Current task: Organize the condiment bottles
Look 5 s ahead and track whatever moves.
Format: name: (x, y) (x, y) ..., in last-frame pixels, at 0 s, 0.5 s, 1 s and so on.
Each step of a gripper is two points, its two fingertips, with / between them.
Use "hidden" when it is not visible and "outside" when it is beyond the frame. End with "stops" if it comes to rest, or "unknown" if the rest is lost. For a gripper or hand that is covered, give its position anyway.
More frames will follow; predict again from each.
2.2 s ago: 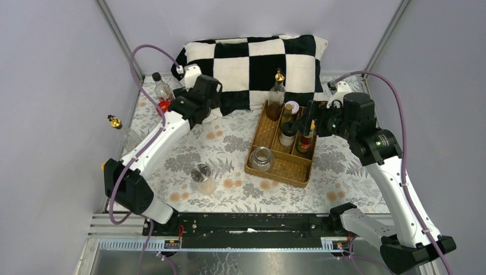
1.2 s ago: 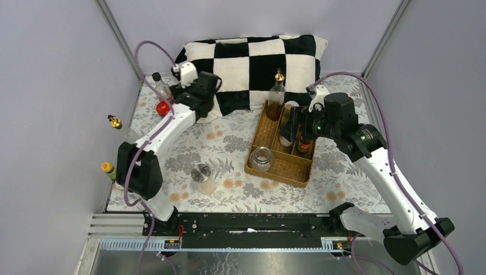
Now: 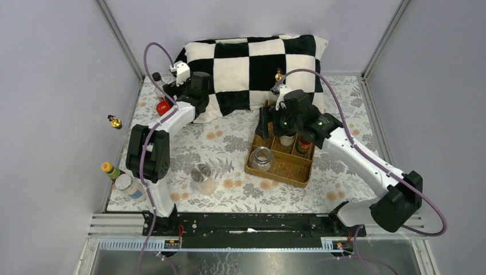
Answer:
left gripper: (163, 91)/(169, 83) (159, 87)/(166, 79) (152, 84)/(158, 75) (151, 84)/(157, 76) (153, 84)/(159, 77) (154, 84)/(160, 78) (159, 85)/(165, 79) (165, 89)/(171, 83) (167, 91)/(173, 85) (176, 92)/(183, 87) (201, 96)/(209, 92)
right gripper: (260, 137)/(264, 114) (251, 142)/(254, 118) (247, 144)/(249, 121) (244, 147)/(245, 124) (241, 149)/(242, 126) (241, 152)/(242, 128) (241, 153)/(242, 130) (241, 156)/(243, 131) (240, 158)/(242, 133) (243, 159)/(244, 134) (250, 159)/(251, 133)

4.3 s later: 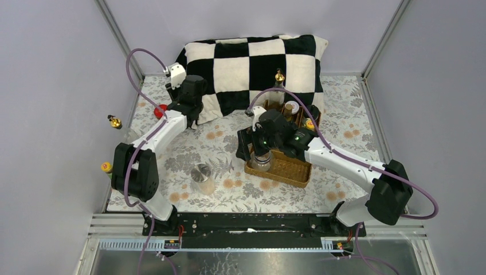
clear bottle with red label: hidden hidden (235, 115) (256, 120) hidden hidden hidden hidden (289, 127) stops
left gripper: (168, 91)/(174, 85) (193, 95)/(200, 90) (218, 98)/(226, 96) (251, 106)/(260, 105) (276, 114)/(285, 114) (284, 120)/(293, 120) (283, 123)/(295, 123) (232, 116)/(240, 112) (178, 109)/(183, 100) (165, 116)/(169, 106) (158, 125)/(160, 113)
right gripper: (241, 160)/(242, 134) (247, 159)/(249, 134) (254, 158)/(255, 133) (268, 153)/(271, 129) (279, 151)/(282, 127) (282, 156)/(285, 133) (282, 162)/(284, 137) (280, 163)/(278, 143) (277, 163)/(272, 148) (273, 166)/(267, 151) (269, 169)/(262, 154)

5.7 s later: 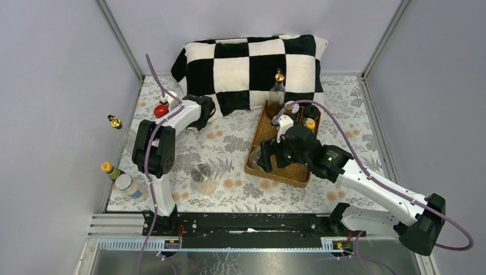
left gripper: (160, 114)/(169, 105) (154, 117)/(166, 108) (153, 118)/(167, 110) (153, 118)/(167, 111) (153, 118)/(168, 111) (154, 115)/(169, 109) (150, 113)/(164, 107) (148, 110)/(162, 105) (148, 110)/(162, 104) (165, 116)/(179, 111) (196, 111)/(210, 108)

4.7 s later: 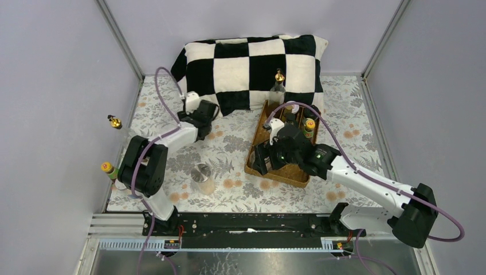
left gripper: (179, 118)/(193, 113) (208, 107)/(221, 104) (241, 108)/(255, 107) (258, 112)/(274, 112) (257, 111)/(274, 112) (253, 102)/(270, 102) (215, 107)/(228, 102) (164, 127)/(169, 116) (139, 136)/(145, 125) (133, 132)/(139, 121) (123, 129)/(129, 119)
right gripper: (262, 175)/(255, 160) (268, 174)/(261, 159) (275, 170)/(269, 155) (278, 169)/(272, 154) (276, 170)/(271, 155) (275, 171)/(268, 157) (273, 173)/(266, 159) (269, 174)/(262, 161) (260, 173)/(254, 158) (250, 169)/(245, 148) (240, 165)/(234, 143)

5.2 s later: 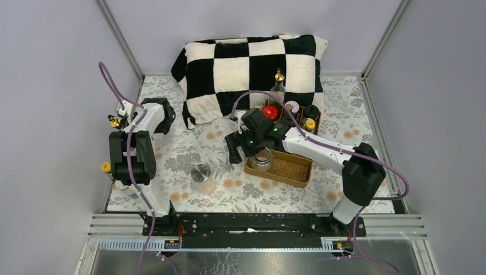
glass bottle with gold spout: (132, 142) (132, 142) (134, 142) (153, 139) (190, 138) (214, 134) (225, 128) (239, 122) (245, 126) (250, 126) (259, 123)
left gripper: (118, 129)/(124, 119) (117, 128)/(124, 122) (119, 129)/(126, 123) (142, 127)/(149, 122) (180, 127)/(190, 123) (206, 125)/(216, 121) (217, 120)/(228, 116) (232, 113)/(242, 110) (238, 116)/(249, 113) (243, 116)/(254, 113) (253, 115)/(264, 112)
right gripper: (235, 163)/(228, 141) (229, 165)/(223, 142) (228, 167)/(220, 144) (230, 170)/(223, 146) (244, 170)/(238, 150) (257, 172)/(250, 155) (266, 177)/(258, 160) (275, 173)/(267, 157) (286, 177)/(276, 161) (301, 183)/(288, 166) (317, 180)/(304, 158)

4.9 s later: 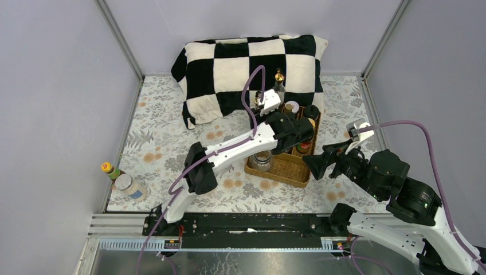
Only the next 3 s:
glass bottle with gold spout: (259, 123) (260, 125) (263, 132) (266, 139) hidden hidden hidden
left gripper: (253, 115)/(264, 112) (253, 117)/(265, 114) (255, 122)/(267, 119) (257, 129)/(270, 127) (255, 136)/(267, 133) (253, 137)/(266, 133) (251, 136)/(265, 134)

